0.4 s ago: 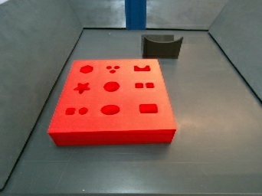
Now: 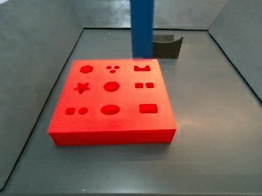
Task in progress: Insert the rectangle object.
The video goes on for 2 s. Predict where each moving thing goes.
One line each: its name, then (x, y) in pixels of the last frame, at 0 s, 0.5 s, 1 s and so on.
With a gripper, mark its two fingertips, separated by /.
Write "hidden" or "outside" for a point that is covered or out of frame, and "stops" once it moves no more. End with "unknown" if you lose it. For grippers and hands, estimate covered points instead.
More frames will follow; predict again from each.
blue rectangular peg: (142, 20) (164, 49) (157, 64) (153, 72) (149, 82)
robot gripper: outside (150, 52)/(179, 51) (143, 67)/(170, 65) (140, 74)/(166, 72) (136, 84)/(161, 82)

